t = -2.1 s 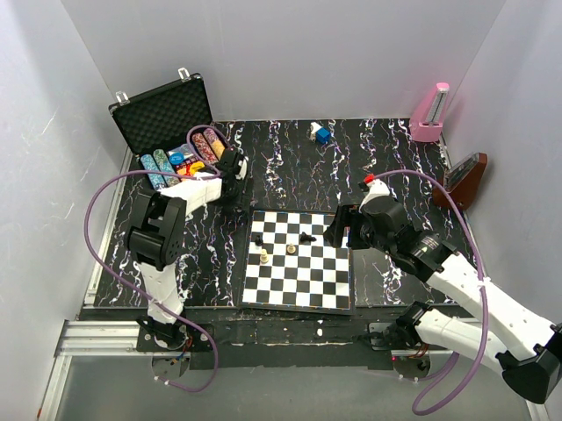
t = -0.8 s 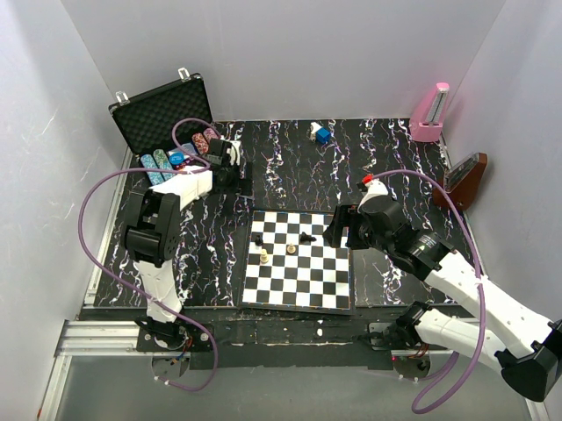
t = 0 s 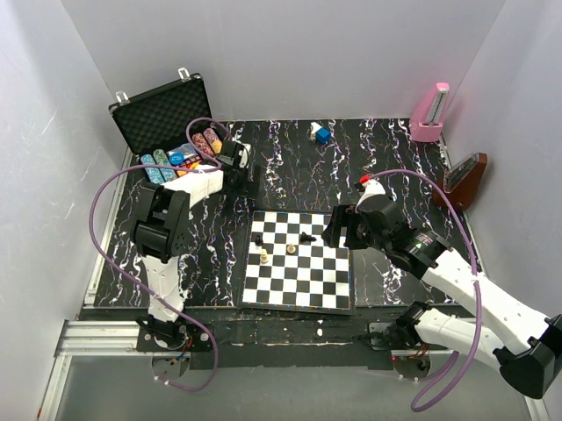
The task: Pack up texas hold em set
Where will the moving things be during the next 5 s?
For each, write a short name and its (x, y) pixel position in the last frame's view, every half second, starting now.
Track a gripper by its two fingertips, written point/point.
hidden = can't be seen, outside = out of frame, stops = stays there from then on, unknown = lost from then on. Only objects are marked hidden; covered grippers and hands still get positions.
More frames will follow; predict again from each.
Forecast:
triangular all-in button: (248, 191) (248, 191) (248, 191) (248, 191) (248, 191) hidden hidden hidden (183, 166) stops
left gripper: (256, 196)/(243, 195) (258, 197)/(246, 196) (258, 196)/(247, 195) (257, 196)/(247, 195) (257, 196)/(248, 195) (253, 191)/(245, 190) (225, 178)/(217, 179) (194, 164)/(184, 166) stops

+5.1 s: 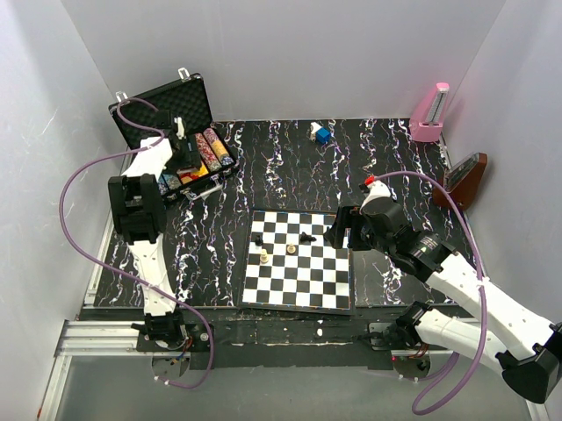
left gripper: (197, 166)/(187, 167) (197, 164)/(187, 166) (197, 162)/(187, 164) (197, 160)/(187, 161) (197, 158)/(187, 160) (197, 159)/(187, 161) (198, 161)/(187, 163) (201, 161)/(186, 163) (204, 160)/(187, 163) (209, 153)/(193, 156) (208, 157)/(194, 159)

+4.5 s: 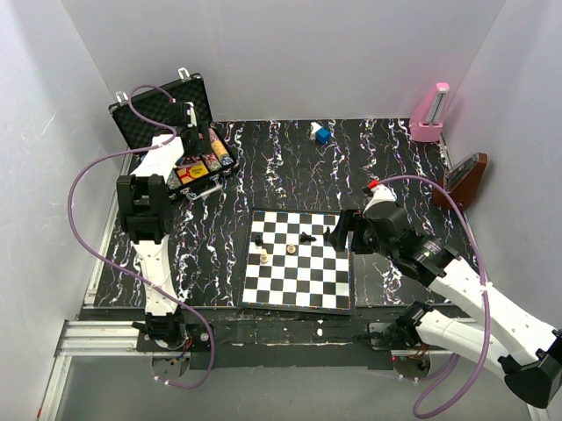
black poker case: (174, 139) (174, 139) (174, 139) (174, 139) (174, 139) (174, 139) (174, 139) (182, 154) (187, 162) stops
left gripper: (209, 153)/(193, 155) (208, 157)/(194, 159) (208, 157)/(194, 159) (208, 138)/(192, 140) (163, 94)/(147, 97) (162, 95)/(147, 97) (164, 98)/(149, 101) (188, 123)/(171, 127) (190, 129)/(173, 133) (193, 152)/(177, 154) (195, 165)/(183, 168)
right gripper: (328, 239)/(338, 251) (327, 239)/(337, 251) (328, 239)/(338, 251) (329, 239)/(340, 251) (332, 239)/(342, 251) (328, 239)/(337, 251) (325, 238)/(334, 250) (332, 242)/(342, 255) (335, 245)/(346, 258) (326, 237)/(334, 248) (292, 214)/(299, 220)

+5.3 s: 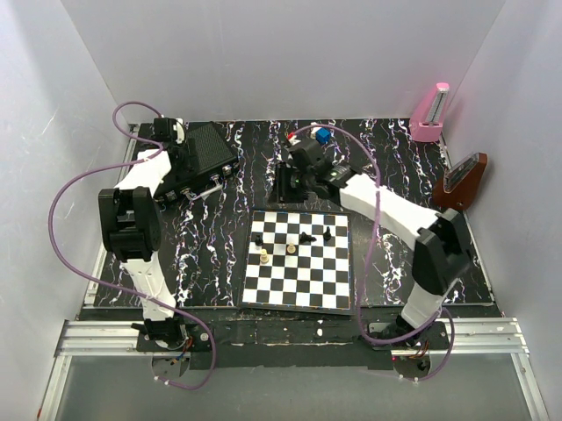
right gripper: (270, 198)/(277, 202) (236, 183)/(242, 187) (232, 169)/(235, 173) (229, 163)/(232, 167) (230, 163)/(234, 167) (231, 165)/(235, 168) (231, 166)/(236, 170) (232, 167)/(236, 171) (229, 180)/(234, 185) (225, 194)/(231, 198) (239, 187)/(246, 191)

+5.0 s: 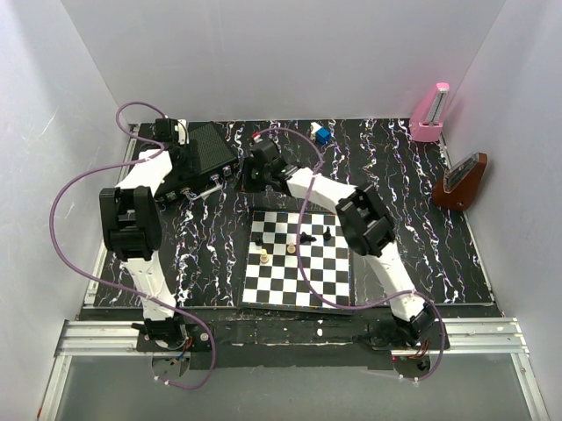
left gripper: (197, 171)/(186, 174) (192, 168)/(179, 171) (182, 184)/(173, 187) (178, 195)/(172, 197) (178, 197)/(173, 199) (179, 199)/(173, 200) (179, 200)/(174, 202) (180, 202)/(175, 203) (188, 202)/(183, 203) (197, 202)/(192, 203) (195, 199)/(190, 201)
right gripper: (236, 187)/(242, 190) (282, 190)/(289, 194) (327, 202)/(333, 208) (339, 212)/(345, 218) (338, 215)/(344, 221) (338, 216)/(344, 222) (338, 217)/(344, 223) stops

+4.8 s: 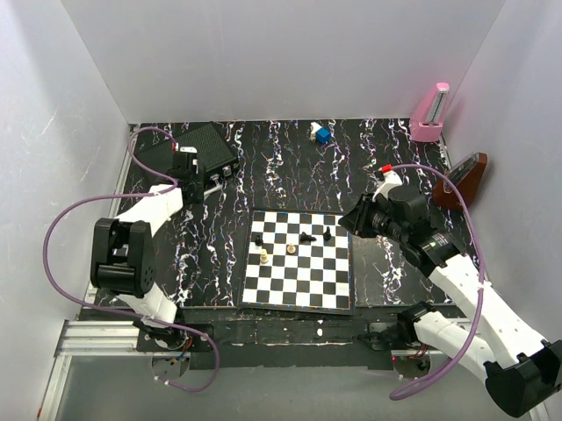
left gripper: (200, 202)/(195, 203) (189, 197)/(184, 199) (184, 195)/(178, 196) (185, 195)/(180, 197) (186, 196)/(181, 198) (185, 196)/(180, 198) (174, 195)/(168, 197) (173, 197)/(168, 199) (179, 197)/(174, 199) (183, 200)/(178, 201) (187, 202)/(182, 204)

